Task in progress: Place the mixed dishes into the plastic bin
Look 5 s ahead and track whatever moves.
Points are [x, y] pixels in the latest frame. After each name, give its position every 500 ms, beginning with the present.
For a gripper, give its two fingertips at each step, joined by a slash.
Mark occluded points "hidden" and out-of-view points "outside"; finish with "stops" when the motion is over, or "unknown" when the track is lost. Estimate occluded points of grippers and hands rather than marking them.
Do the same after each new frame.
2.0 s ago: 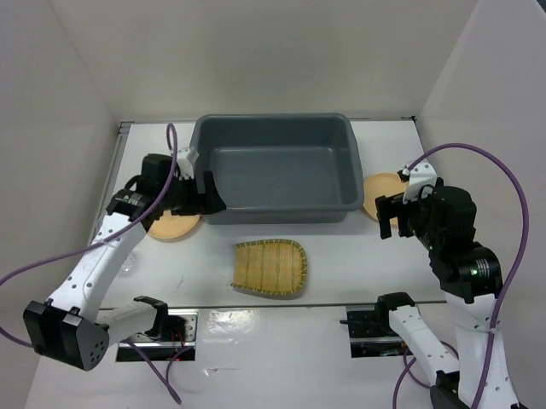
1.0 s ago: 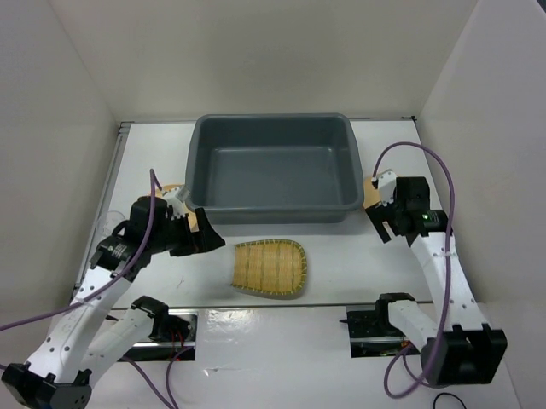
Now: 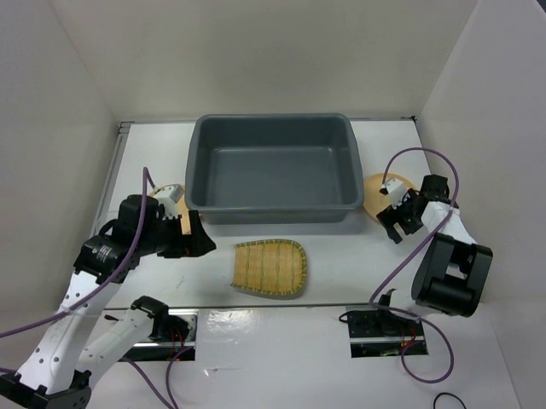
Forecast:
tan round plate: [389, 199] [385, 194] [385, 193] [389, 191] [398, 181] [321, 115] [310, 173] stops
robot's left gripper: [189, 246]/[215, 245] [181, 249]/[208, 247] [182, 249]/[209, 247] [182, 249]/[209, 246] [182, 249]/[208, 246] [169, 238]/[197, 231] [148, 222]/[179, 212] [146, 198]/[177, 189] [135, 188]/[162, 184] [142, 184]/[164, 185] [142, 192]/[164, 192]
robot's right gripper: [390, 236]/[410, 220] [391, 232]/[408, 215] [382, 224]/[394, 205] [385, 219]/[388, 211] [400, 203]/[400, 203] [321, 149]/[321, 149] [310, 192]/[310, 192] [309, 186]/[321, 161] [339, 205]/[364, 186] [341, 212]/[367, 194] [347, 213]/[374, 196]

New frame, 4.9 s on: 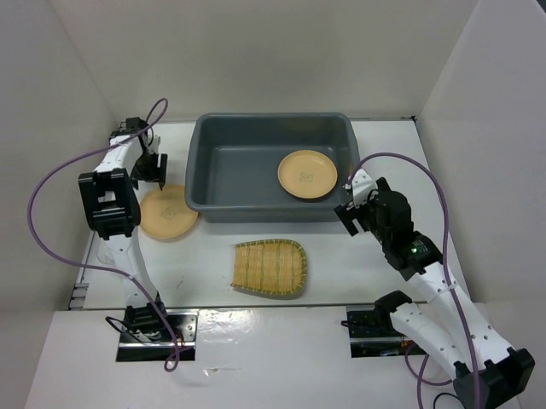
tan round plate: [307, 174] [310, 173] [318, 170] stops
tan round plate: [168, 211] [173, 205] [185, 192] [180, 178] [167, 115] [255, 100] [314, 148] [321, 164] stops
grey plastic bin: [275, 168] [279, 167] [289, 165] stops
robot's left gripper: [139, 188]/[161, 189] [151, 193]/[170, 193] [161, 192]/[163, 192] [149, 182]/[150, 182] [127, 130]/[127, 130] [207, 93]/[207, 93] [292, 157]/[292, 157] [292, 166]/[292, 166] [270, 147]/[293, 140] [225, 138]/[257, 135] [224, 237]/[239, 235]
robot's right gripper: [347, 212]/[374, 195] [347, 213]/[374, 196] [348, 215]/[374, 198] [348, 215]/[375, 198] [350, 215]/[377, 198] [361, 207]/[392, 194] [366, 203]/[399, 193] [369, 203]/[402, 193] [362, 207]/[394, 194] [336, 249]/[343, 219] [318, 254]/[322, 227]

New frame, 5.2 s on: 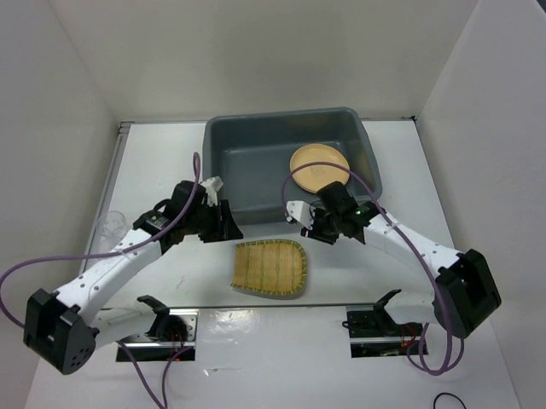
tan round plate: [319, 170] [321, 165] [321, 160] [321, 158] [323, 157] stops
tan round plate: [320, 168] [322, 164] [322, 158] [322, 156] stops
woven bamboo tray: [269, 268] [269, 268] [269, 268] [269, 268] [268, 268] [266, 268] [263, 262] [263, 209] [294, 162] [318, 144] [320, 141]
grey plastic bin: [290, 165] [292, 159] [292, 153] [292, 152] stops
robot's left gripper: [230, 237]/[242, 235] [217, 214]/[231, 210] [211, 204]/[226, 201] [228, 220]/[240, 216] [233, 212]/[245, 208] [224, 210]/[236, 207] [205, 215]/[217, 210] [195, 213]/[207, 207] [192, 217]/[204, 211] [191, 221]/[203, 215] [190, 224]/[203, 217]
robot's right gripper: [316, 238]/[318, 228] [315, 219]/[317, 210] [297, 236]/[308, 213] [287, 248]/[301, 238] [289, 252]/[309, 248] [289, 257]/[293, 257] [286, 251]/[287, 251] [285, 191]/[286, 190] [333, 122]/[334, 122] [341, 129]/[342, 129] [342, 133]/[343, 133]

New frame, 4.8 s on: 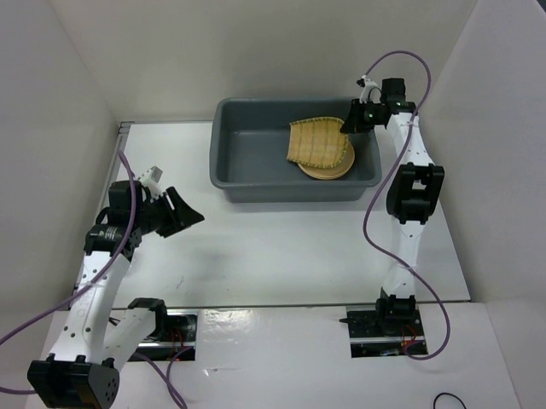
clear plastic cup: hidden hidden hidden [116, 229] [116, 229] [119, 218] [137, 131] [206, 156] [245, 171] stops
robot's left gripper: [190, 223]/[203, 217] [190, 224]/[203, 217] [181, 225]/[200, 214] [121, 212]/[144, 190] [115, 217]/[135, 199] [129, 222]/[130, 221] [144, 120]/[145, 119] [252, 149]/[253, 149] [255, 174]/[267, 176] [175, 134]/[206, 124] [112, 248]/[129, 223]
robot's right gripper: [341, 130]/[342, 130] [347, 130]/[348, 130] [342, 119]/[363, 118] [340, 185]/[363, 172] [351, 218]/[378, 200] [356, 221]/[384, 205] stops

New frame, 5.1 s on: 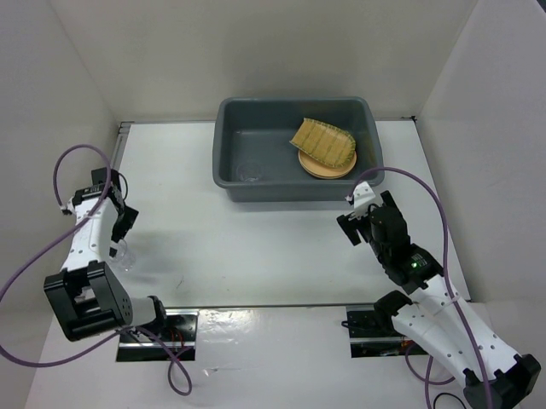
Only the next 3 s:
clear plastic cup: [118, 255] [116, 231] [158, 137] [250, 129] [248, 152] stops
robot's left gripper: [113, 255]/[127, 229] [130, 248]/[130, 248] [151, 124]/[151, 124] [259, 124]/[259, 124] [250, 153]/[255, 152] [219, 101]/[248, 91] [174, 182]/[205, 173]
robot's right gripper: [353, 221]/[381, 206] [352, 222]/[380, 206] [352, 222]/[380, 207] [352, 222]/[381, 206] [354, 220]/[383, 205] [357, 220]/[386, 206] [356, 206]/[387, 193]

